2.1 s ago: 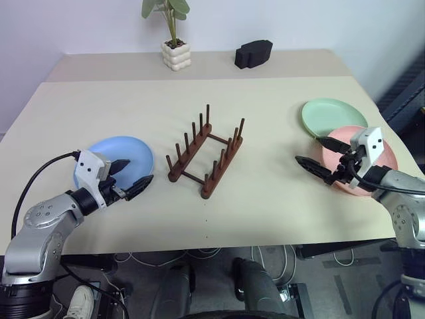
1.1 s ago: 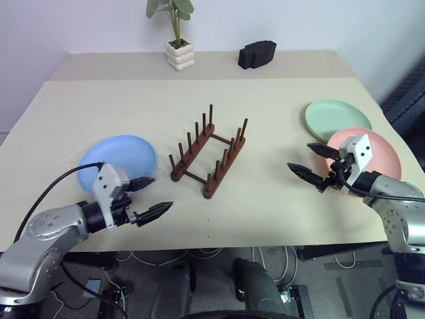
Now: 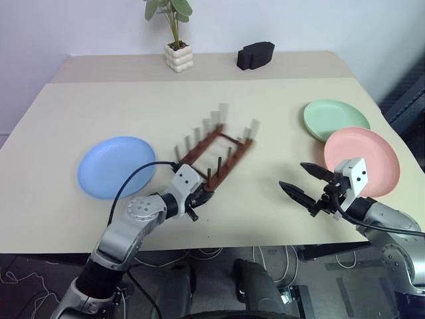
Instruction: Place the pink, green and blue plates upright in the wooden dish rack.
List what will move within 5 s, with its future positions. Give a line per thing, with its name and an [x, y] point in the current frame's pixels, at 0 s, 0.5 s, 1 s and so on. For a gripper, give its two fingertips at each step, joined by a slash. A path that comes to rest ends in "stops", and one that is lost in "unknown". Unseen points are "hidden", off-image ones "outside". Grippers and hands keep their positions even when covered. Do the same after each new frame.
wooden dish rack: [215, 153] [234, 155] [249, 160] [253, 161] [253, 161] [253, 161] [252, 156] [252, 149] stops
left gripper: [203, 184]/[214, 192] [207, 182]/[213, 189] [210, 173]/[213, 185] [214, 169]/[216, 193] [203, 175]/[204, 179] [220, 194]/[221, 197] [225, 184]/[226, 186] [222, 173]/[224, 175] [226, 175]/[228, 177] [235, 184]/[236, 186] [244, 192]/[245, 194]
right gripper: [279, 182]/[299, 163] [275, 187]/[297, 169] [278, 203]/[299, 185] [279, 202]/[301, 185] [290, 195]/[292, 191] [293, 197]/[295, 194] [285, 183]/[288, 181] [281, 174]/[283, 172] [293, 175]/[296, 172] [314, 177]/[319, 173] [336, 180]/[343, 175]

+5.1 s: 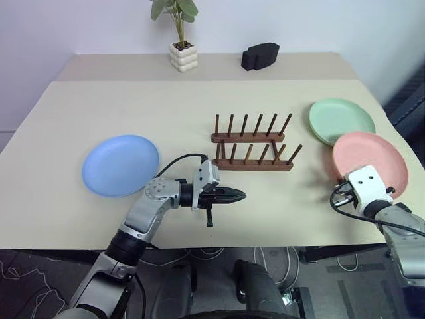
pink plate: [371, 165] [372, 100] [343, 57] [297, 78] [298, 101] [298, 114] [298, 124] [293, 122] stops
green plate: [342, 123] [342, 124] [341, 125] [341, 125] [341, 125] [341, 125] [339, 124] [335, 122] [339, 122] [368, 115] [394, 76]
left gripper: [246, 194]/[246, 196] [250, 191]/[251, 193] [251, 188]/[251, 190] [245, 186]/[246, 188] [243, 185]/[244, 187] [244, 185]/[244, 187] [244, 185]/[245, 187] [246, 185]/[246, 187] [245, 184]/[246, 186] [244, 183]/[245, 185] [242, 181]/[243, 184]
right gripper: [341, 181]/[347, 175] [339, 126]/[349, 122] [320, 84]/[329, 81] [295, 87]/[300, 86] [301, 100]/[305, 98] [334, 91]/[349, 94] [362, 92]/[388, 96] [335, 138]/[365, 129] [320, 147]/[339, 135] [340, 137]/[346, 132] [362, 100]/[370, 94]

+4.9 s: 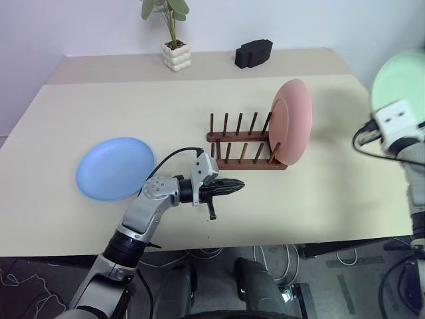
green plate: [409, 92] [333, 12] [260, 59] [261, 87] [262, 99] [262, 104] [260, 119] stops
left gripper: [244, 183]/[245, 185] [233, 174]/[234, 177] [220, 179]/[220, 181] [218, 173]/[219, 176] [215, 167]/[216, 169] [210, 163]/[211, 166] [210, 164]/[211, 166] [211, 165]/[212, 167] [166, 153]/[179, 153] [92, 133]/[124, 128] [74, 166]/[100, 161]
right gripper: [374, 120]/[380, 113] [317, 24]/[332, 16] [261, 69]/[274, 67] [263, 89]/[274, 88] [264, 97]/[274, 97] [264, 100]/[275, 100] [261, 100]/[276, 101] [266, 96]/[280, 95] [255, 103]/[270, 90] [232, 118]/[250, 88] [228, 123]/[243, 93]

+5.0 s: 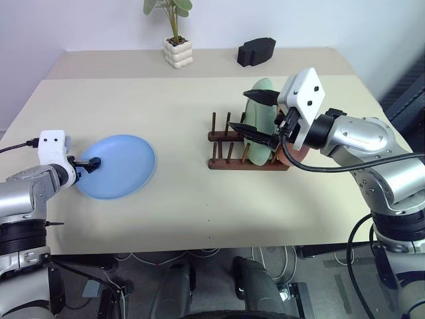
blue plate: [118, 167] [124, 160] [173, 78] [185, 78] [198, 76] [196, 59] [197, 47] [211, 64] [221, 82] [222, 104] [223, 118]
left gripper: [74, 166]/[100, 161] [89, 156]/[94, 156] [127, 64]/[133, 63] [141, 60]/[146, 59] [153, 56]/[158, 55] [97, 45]/[121, 41] [53, 44]/[93, 38] [112, 94]/[142, 100] [159, 134]/[182, 149] [163, 135]/[184, 151] [165, 136]/[186, 152]
right gripper: [228, 123]/[243, 93] [228, 128]/[243, 98] [207, 140]/[216, 108] [200, 135]/[204, 115] [198, 130]/[196, 124] [190, 112]/[190, 106] [185, 91]/[188, 86] [203, 80]/[207, 78] [216, 75]/[221, 75] [216, 83]/[222, 83] [211, 89]/[228, 89]

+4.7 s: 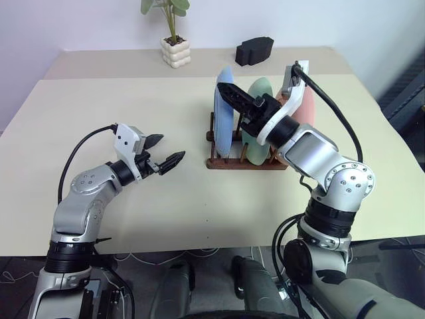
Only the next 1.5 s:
blue plate: [224, 112] [222, 121] stops
right gripper: [217, 84]/[223, 84] [207, 92]/[231, 92] [309, 94]/[344, 86] [350, 121]/[386, 108]

